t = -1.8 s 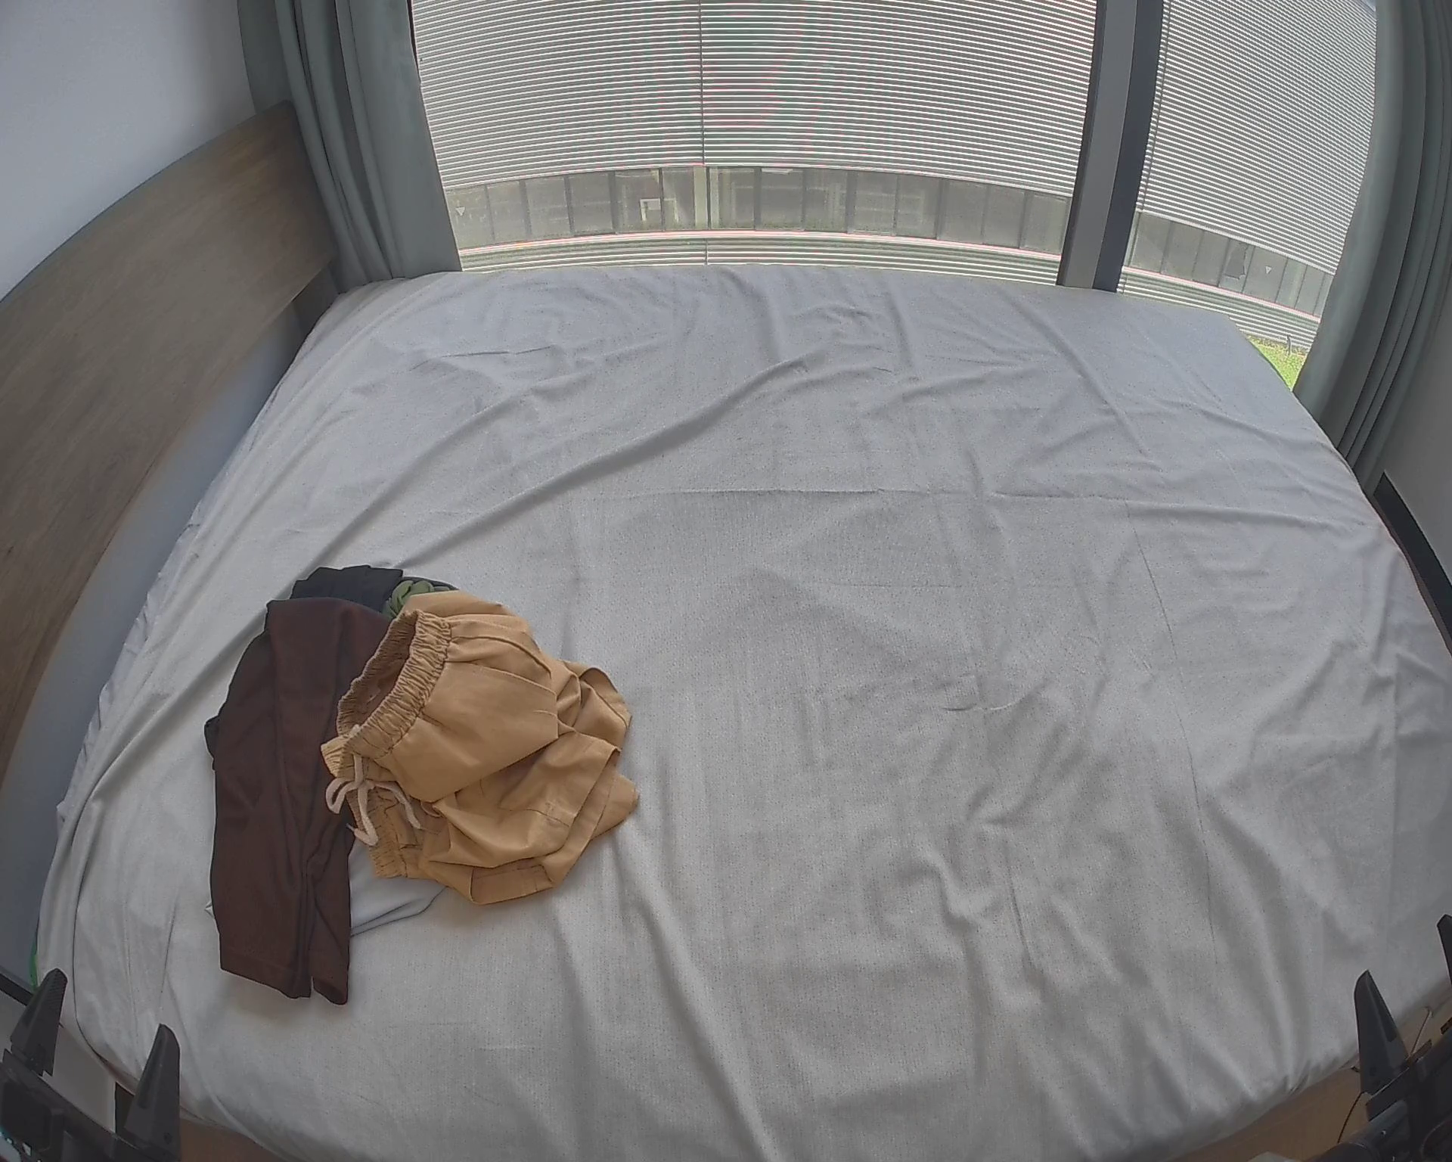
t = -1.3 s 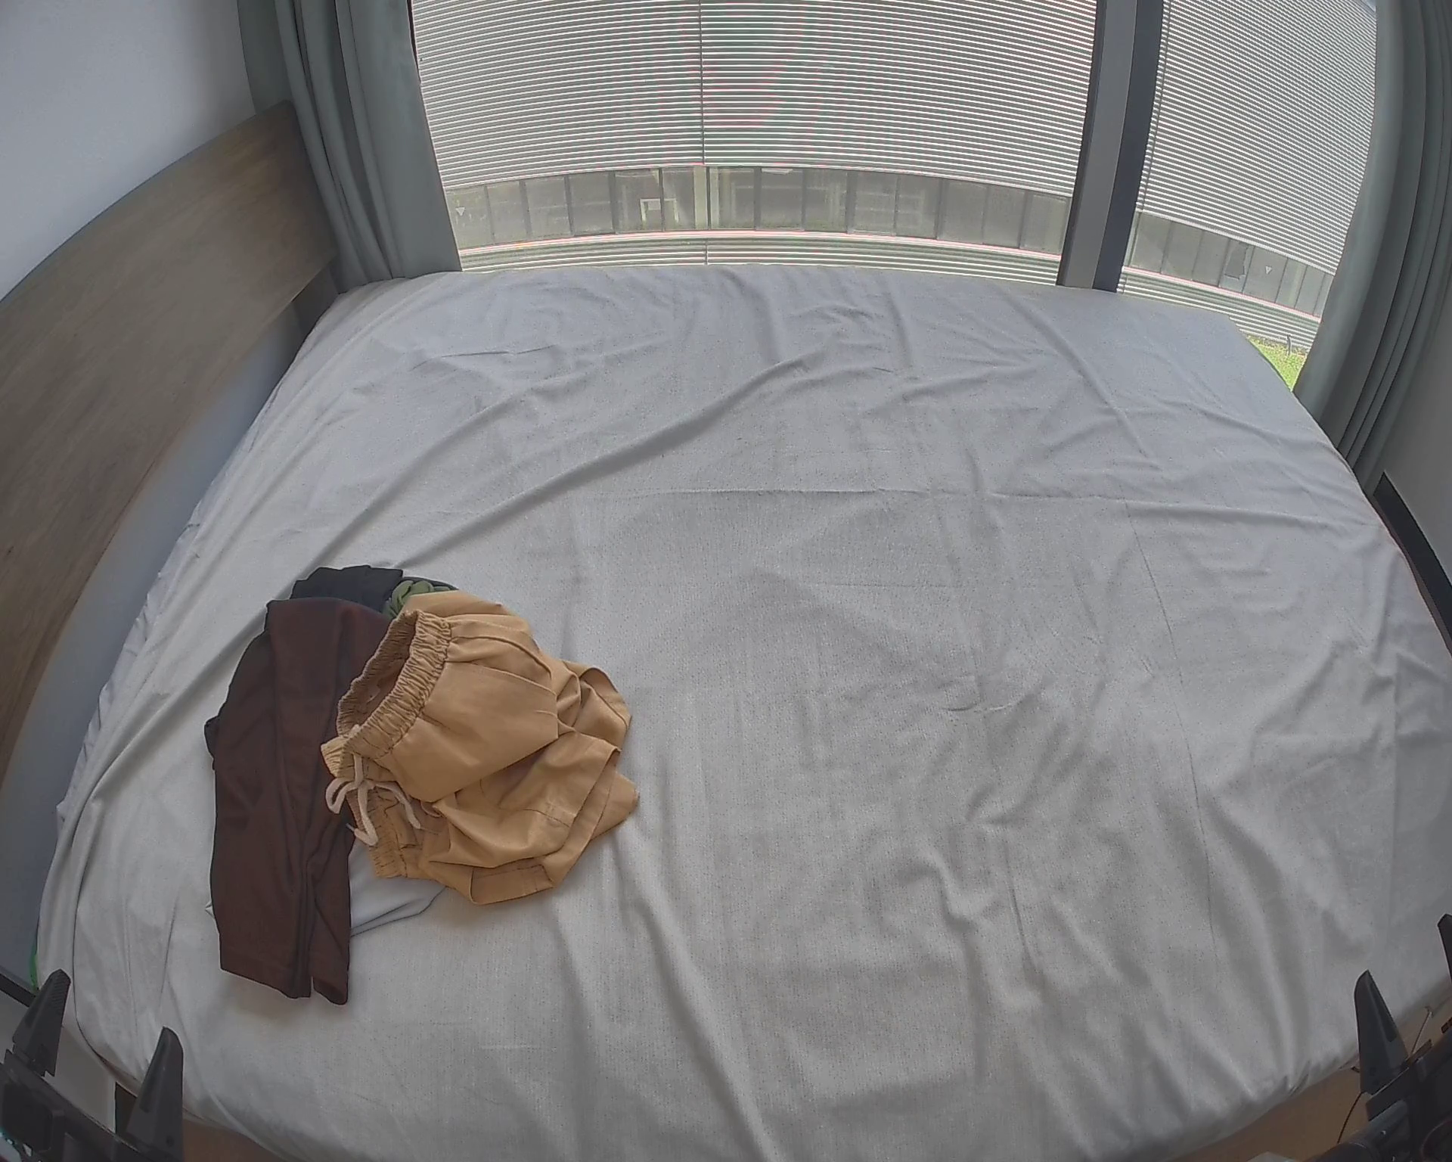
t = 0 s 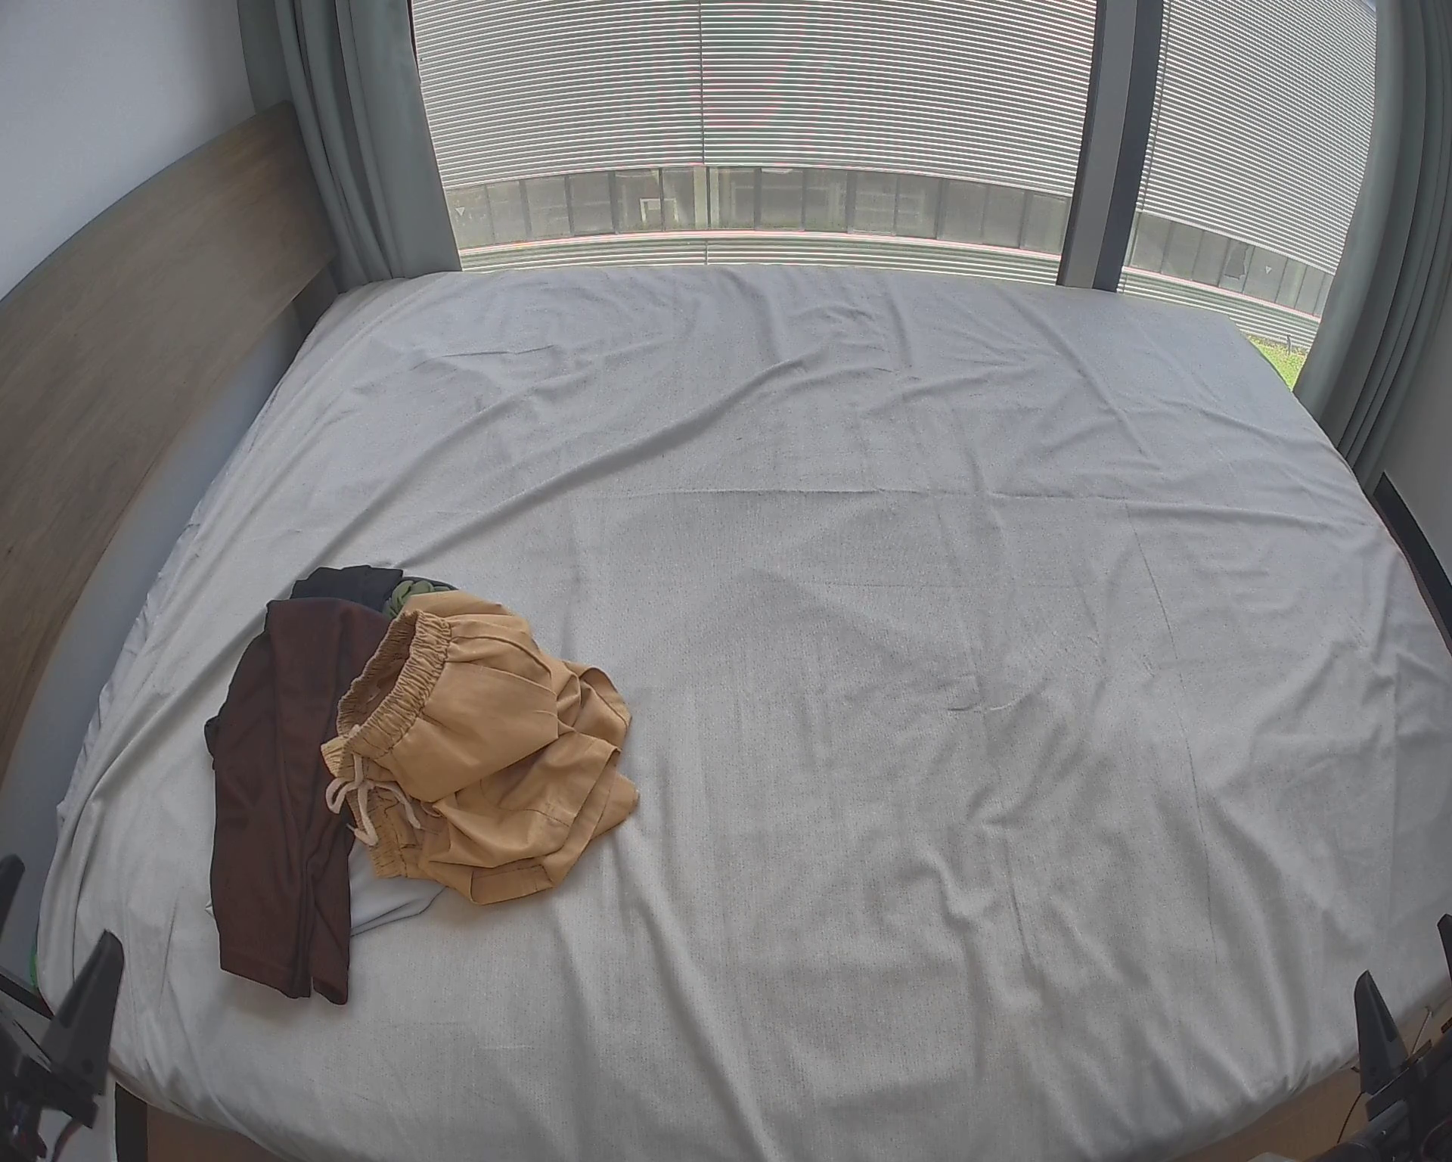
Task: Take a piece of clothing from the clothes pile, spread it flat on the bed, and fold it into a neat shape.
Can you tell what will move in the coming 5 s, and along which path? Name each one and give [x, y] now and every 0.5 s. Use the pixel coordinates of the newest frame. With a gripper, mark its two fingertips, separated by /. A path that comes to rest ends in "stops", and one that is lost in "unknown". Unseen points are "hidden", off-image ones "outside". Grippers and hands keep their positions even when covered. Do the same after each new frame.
robot's left gripper: [22, 864]/[113, 942] [46, 662]/[132, 705] [149, 558]/[240, 569] [233, 585]/[321, 565] [268, 602]/[353, 575] [317, 622]/[399, 597] [355, 641]/[436, 616] [403, 647]/[484, 625] [440, 656]/[521, 635] [474, 651]/[494, 646] [481, 633]/[485, 631]

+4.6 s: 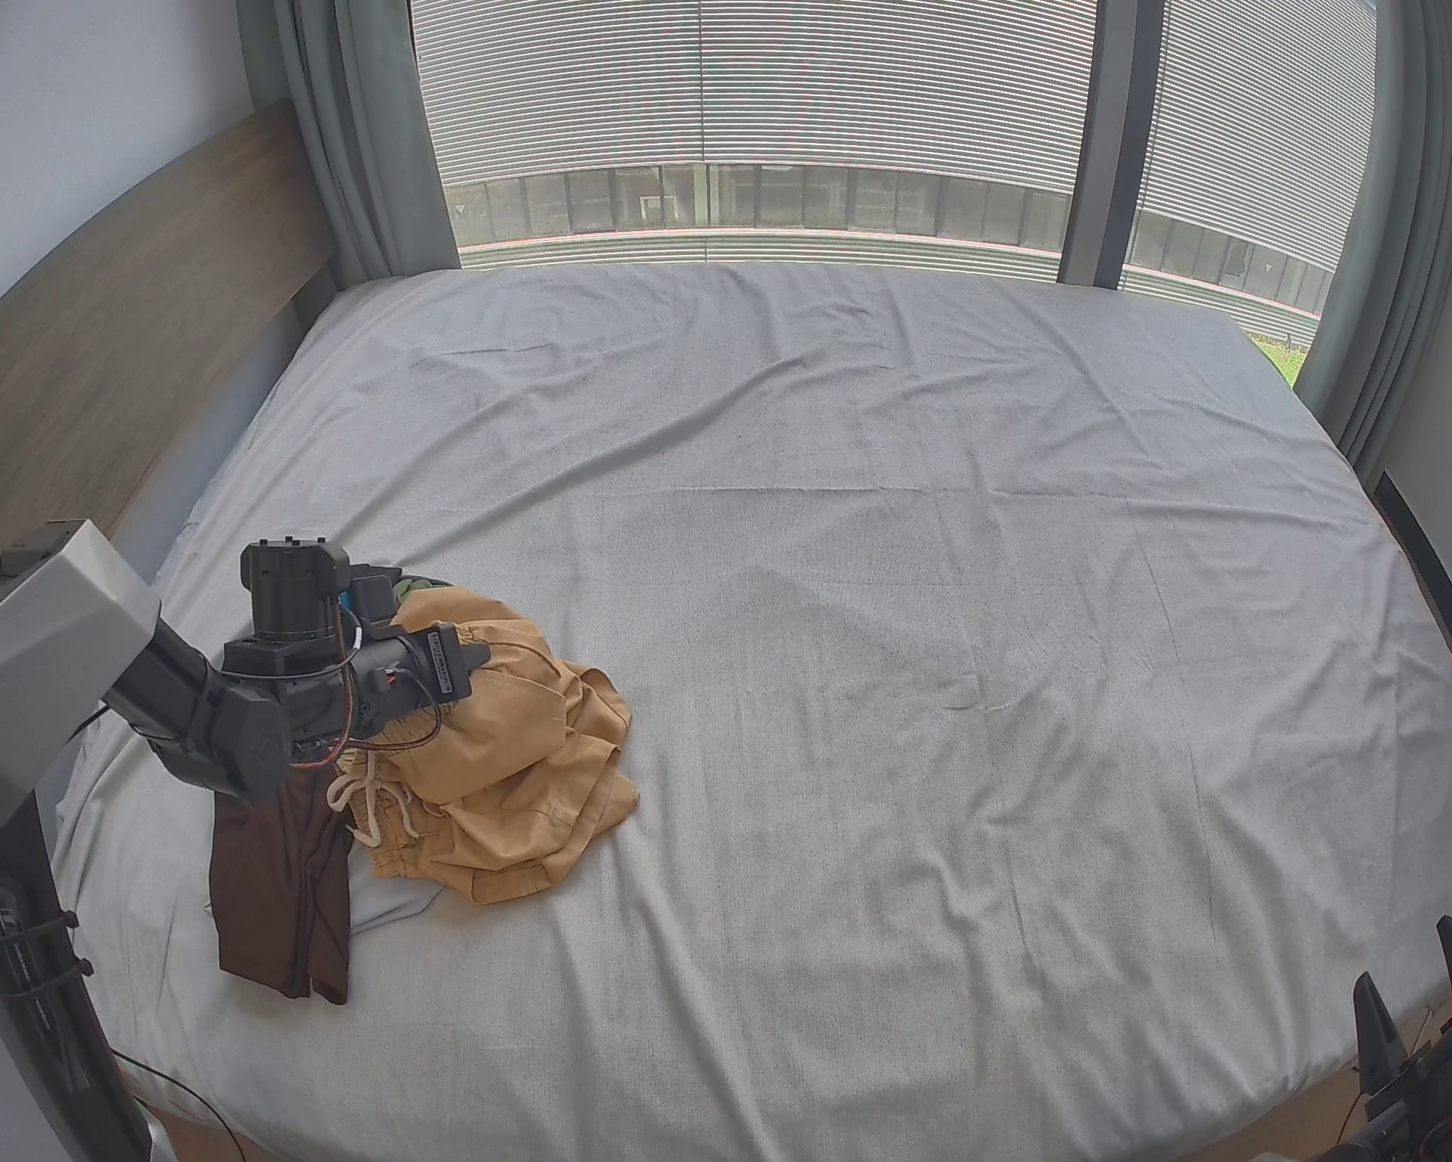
tan drawstring shorts: [488, 747] [488, 740] [501, 724] [523, 710] [578, 697] [639, 679] [705, 648] [752, 601] [752, 631] [753, 660] [740, 664]
robot's left gripper: [481, 650]/[487, 649] [482, 610]/[487, 608] [474, 539]/[479, 537] [527, 527]/[532, 525] [594, 485]/[599, 482] [648, 414]/[653, 411] [681, 332]/[685, 326] [681, 209]/[683, 201] [714, 303]/[717, 296] [740, 355]/[743, 350] [704, 371]/[708, 368]

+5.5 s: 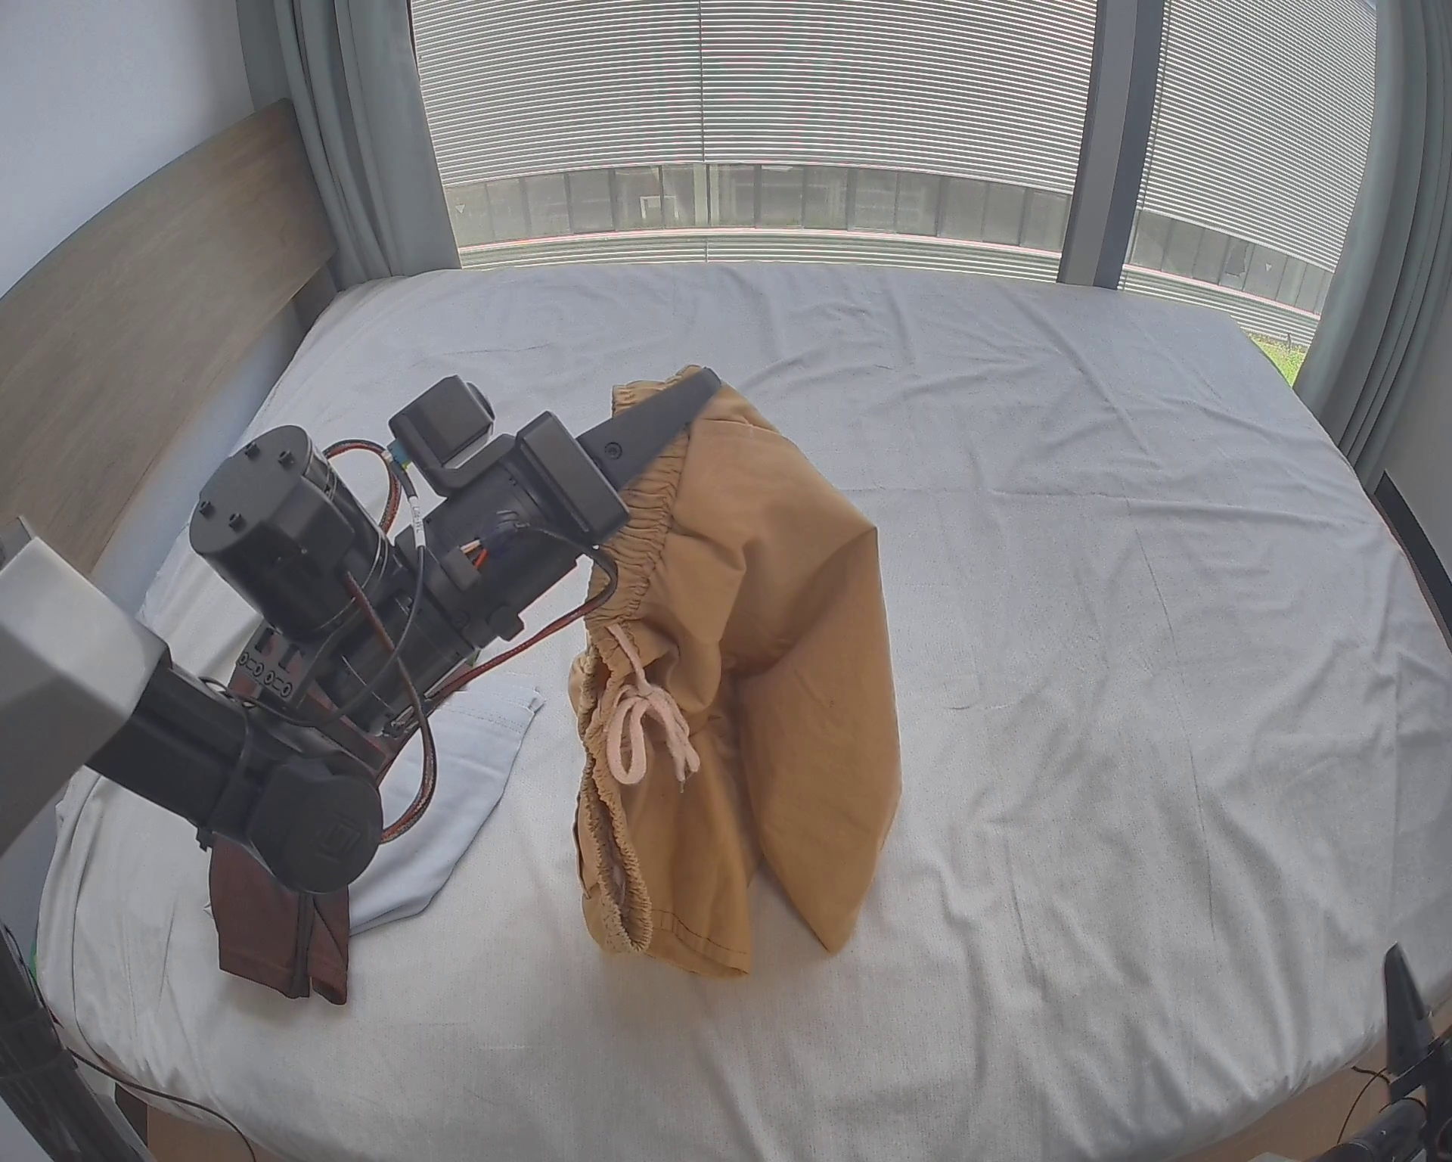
tan drawstring shorts: [733, 670] [725, 668] [720, 669] [708, 675] [688, 686] [670, 698] [661, 704] [655, 704] [652, 702] [656, 711] [668, 719]
robot's left gripper: [704, 380]/[708, 377] [685, 376]/[689, 372] [676, 376]/[680, 374] [655, 391]/[658, 388] [621, 399]/[624, 396] [590, 425]/[593, 423] [573, 422]/[576, 420] [558, 419]/[561, 417] [558, 414]/[561, 412] [558, 428]/[561, 426] [570, 470]/[573, 469]
robot's right gripper: [1393, 946]/outside outside [1304, 533]/[1338, 574] [1109, 560]/[1170, 601] [1004, 675]/[1069, 711] [923, 729]/[987, 769] [873, 746]/[928, 800] [851, 742]/[902, 801] [823, 740]/[874, 797] [861, 761]/[863, 764] [951, 703]/[953, 706]

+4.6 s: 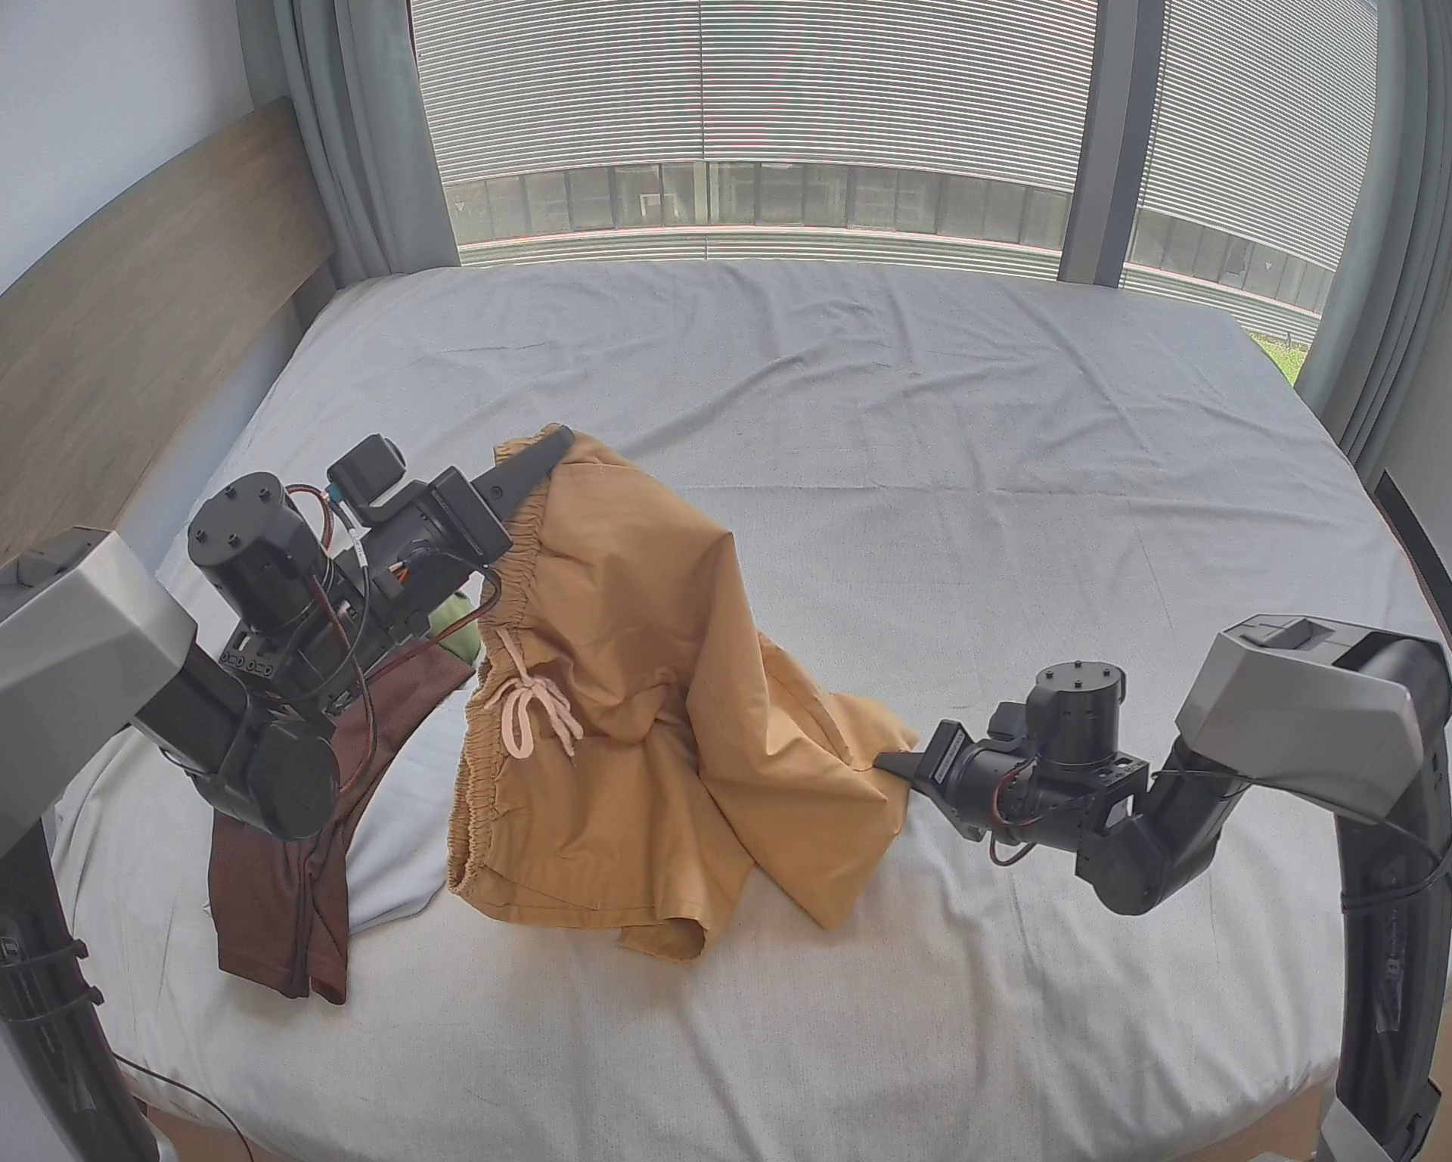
tan drawstring shorts: [658, 715] [671, 720] [684, 725] [692, 729] [679, 741] [670, 749] stops
robot's left gripper: [561, 436]/[564, 434] [574, 491]/[577, 489] [550, 533]/[553, 532] [538, 502]/[541, 500] stops
robot's right gripper: [877, 755]/[880, 758] [965, 695]/[967, 697] [995, 678]/[998, 681] [1037, 652]/[1040, 655] [980, 746]/[983, 748] [937, 759]/[983, 787] [917, 772]/[972, 805] [884, 789]/[941, 821] [888, 795]/[948, 826] [903, 792]/[965, 821] [875, 799]/[937, 826]

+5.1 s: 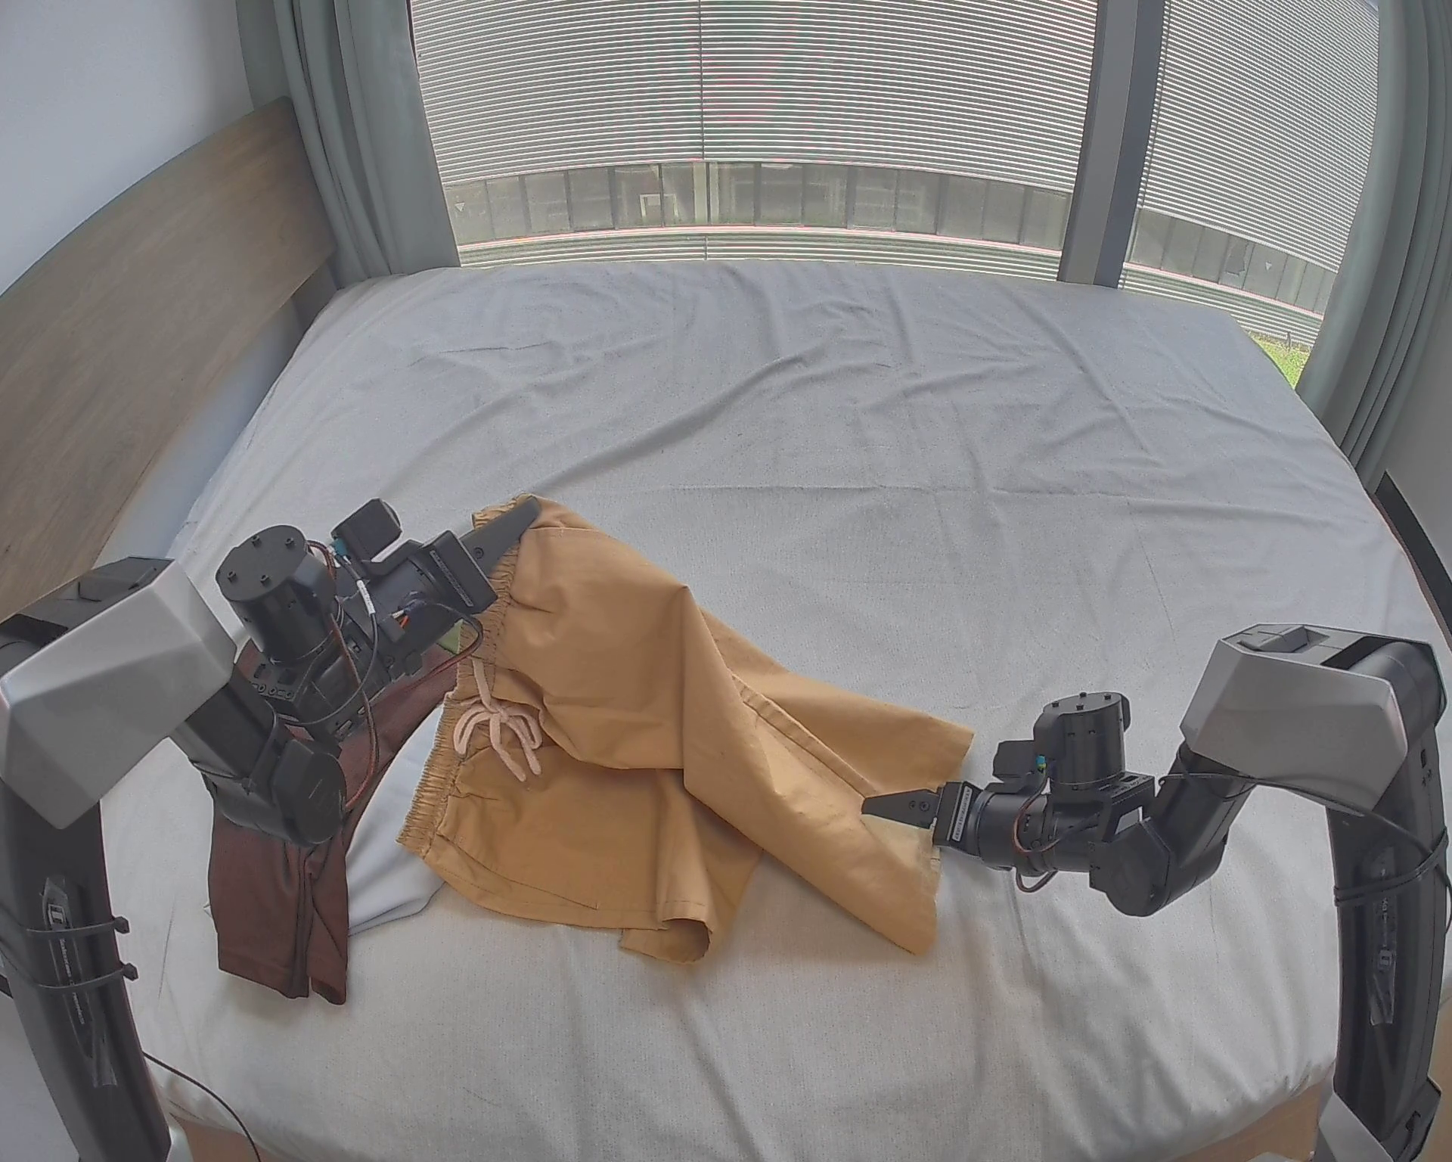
tan drawstring shorts: [665, 751] [664, 751] [663, 751] [662, 751] [662, 751] [668, 737] [684, 704] [716, 665] [753, 625] [789, 584] [824, 555]
robot's left gripper: [529, 505]/[532, 504] [528, 505]/[531, 503] [528, 505]/[531, 503] [528, 504]/[531, 503] [528, 504]/[531, 503] [528, 495]/[532, 494] [524, 450]/[527, 448] [527, 446]/[530, 445] [517, 406]/[520, 404] [510, 372]/[513, 370] [499, 372]/[502, 370]
robot's right gripper: [867, 800]/[929, 827] [850, 772]/[911, 801] [850, 765]/[909, 796] [836, 769]/[894, 797] [870, 788]/[873, 790] [916, 726]/[919, 728] [989, 612]/[991, 614] [1027, 555]/[1029, 557] [1049, 473]/[1051, 476] [1116, 304]/[1117, 308] [1156, 208]/[1157, 213]

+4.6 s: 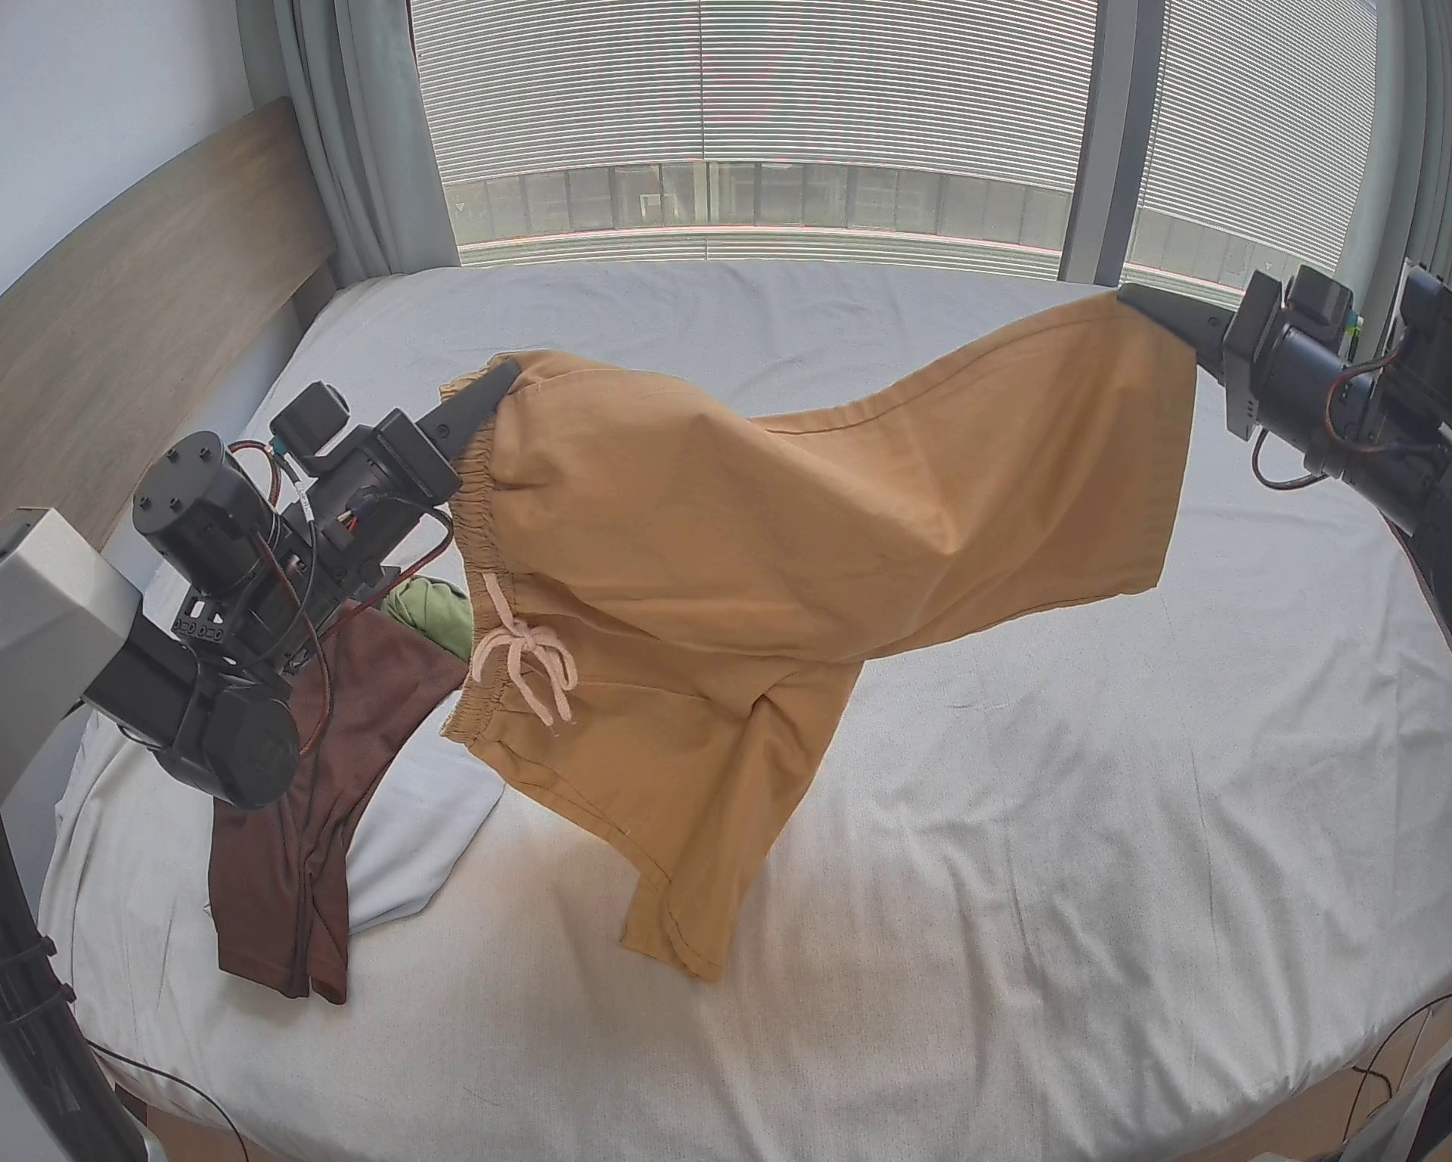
tan drawstring shorts: [796, 576] [830, 550] [864, 523] [898, 497] [836, 531] [773, 565] [710, 599] [694, 607] [686, 612] [696, 620] [728, 623]
robot's left gripper: [507, 370]/[510, 368] [501, 375]/[504, 373] [518, 407]/[521, 405] [540, 465]/[543, 463] [476, 438]/[479, 436] [441, 428]/[444, 426] [425, 430]/[428, 428] [409, 432]/[411, 430] [403, 438]/[406, 436] [422, 448]/[424, 447] [479, 447]/[482, 445]
robot's right gripper: [1126, 284]/[1127, 288] [1163, 191]/[1165, 196] [1178, 109]/[1180, 114] [1164, 113]/[1166, 118] [1087, 227]/[1089, 231] [1044, 287]/[1047, 291] [1023, 323]/[1026, 326] [1008, 359]/[1011, 362] [1004, 391]/[1006, 394] [998, 404]/[1001, 407] [1030, 414]/[1033, 416]

